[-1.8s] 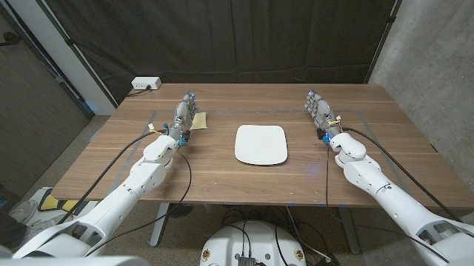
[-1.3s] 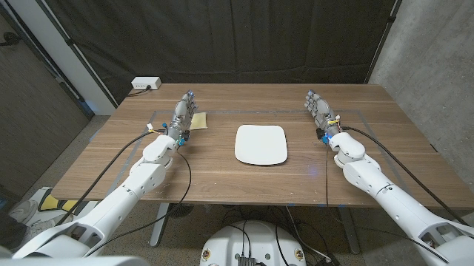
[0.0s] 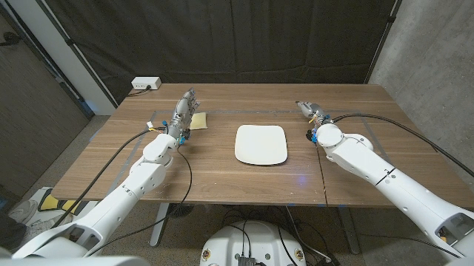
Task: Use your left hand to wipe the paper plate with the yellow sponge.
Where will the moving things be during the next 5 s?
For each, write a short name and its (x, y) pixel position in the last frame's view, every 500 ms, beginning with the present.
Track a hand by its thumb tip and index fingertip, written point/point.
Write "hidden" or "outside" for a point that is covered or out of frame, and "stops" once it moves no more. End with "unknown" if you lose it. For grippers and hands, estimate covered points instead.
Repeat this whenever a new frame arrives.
left robot hand: (190, 98)/(192, 89) (192, 97)/(193, 88) (193, 97)/(194, 88) (193, 96)/(195, 87) (194, 95)/(195, 86) (195, 95)/(197, 86) (197, 95)/(199, 86) (198, 96)/(201, 86) stops
right robot hand: (302, 109)/(295, 102) (299, 113)/(293, 106) (295, 116)/(290, 110) (289, 118)/(284, 112) (282, 121)/(278, 115) (275, 124)/(273, 119) (267, 129)/(266, 124) (261, 138)/(264, 131) (256, 144)/(264, 137) (259, 144)/(268, 137) (262, 144)/(272, 137)

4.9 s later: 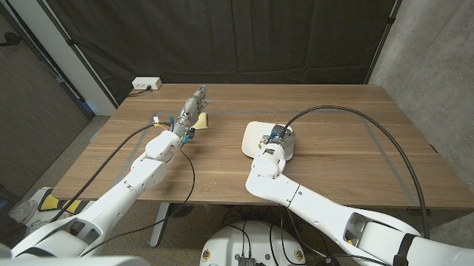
left robot hand: (201, 95)/(204, 85) (199, 94)/(202, 84) (198, 93)/(200, 83) (196, 90)/(198, 82) (194, 88)/(196, 79) (193, 86)/(196, 77) (195, 87)/(194, 75) (199, 93)/(196, 81) (199, 107)/(200, 92) (199, 116)/(202, 102) (198, 121)/(204, 109)
right robot hand: (261, 145)/(272, 137) (264, 141)/(274, 133) (265, 133)/(275, 125) (265, 125)/(276, 116) (266, 127)/(276, 119) (267, 130)/(277, 123) (267, 132)/(277, 125) stops

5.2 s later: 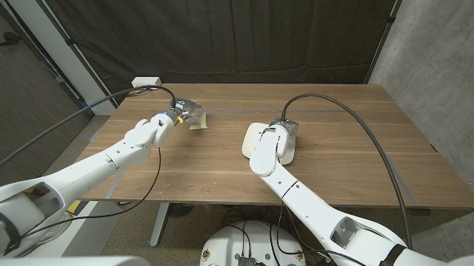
yellow sponge: (199, 121) (199, 121) (200, 120) (200, 119) (204, 116) (216, 108) (229, 103) (241, 106) (250, 114) (254, 121) (257, 127)
left robot hand: (198, 123)/(204, 112) (199, 125)/(205, 114) (200, 124)/(205, 114) (199, 123)/(204, 116) (202, 120)/(207, 114) (211, 113)/(217, 105) (223, 107)/(229, 100) (235, 108)/(240, 102) (244, 115)/(248, 109) (249, 121)/(252, 116) (251, 127)/(256, 122)

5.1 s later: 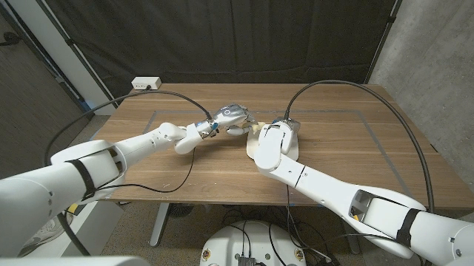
left robot hand: (251, 129)/(256, 123) (253, 135)/(258, 130) (254, 139)/(261, 133) (256, 142)/(263, 135) (259, 144)/(267, 136) (262, 144)/(269, 137) (261, 142)/(268, 135) (259, 137)/(265, 131) (260, 136)/(266, 129) (262, 137)/(268, 131) (263, 140)/(269, 133)

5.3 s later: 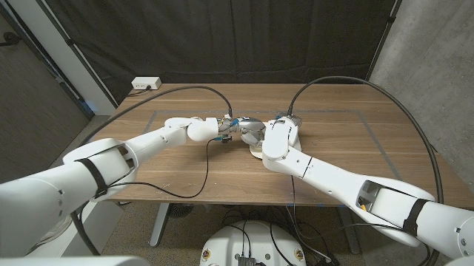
yellow sponge: hidden hidden (263, 134) (262, 113) (253, 98) (242, 90) (231, 83) (221, 89) (218, 98) (218, 103) (220, 108)
left robot hand: (264, 141)/(270, 134) (260, 139)/(267, 132) (256, 136)/(263, 130) (256, 115)/(260, 109) (245, 102)/(251, 95) (236, 95)/(240, 87) (227, 87)/(230, 80) (218, 92)/(220, 85) (216, 100)/(217, 93) (218, 104)/(217, 96) (221, 107)/(218, 97)
right robot hand: (273, 131)/(283, 124) (273, 131)/(283, 124) (273, 131)/(283, 124) (271, 122)/(281, 115) (276, 115)/(284, 108) (283, 113)/(286, 105) (291, 111)/(288, 103) (295, 109)/(290, 101) (300, 108)/(295, 99) (302, 107)/(297, 99) (304, 107)/(299, 98)

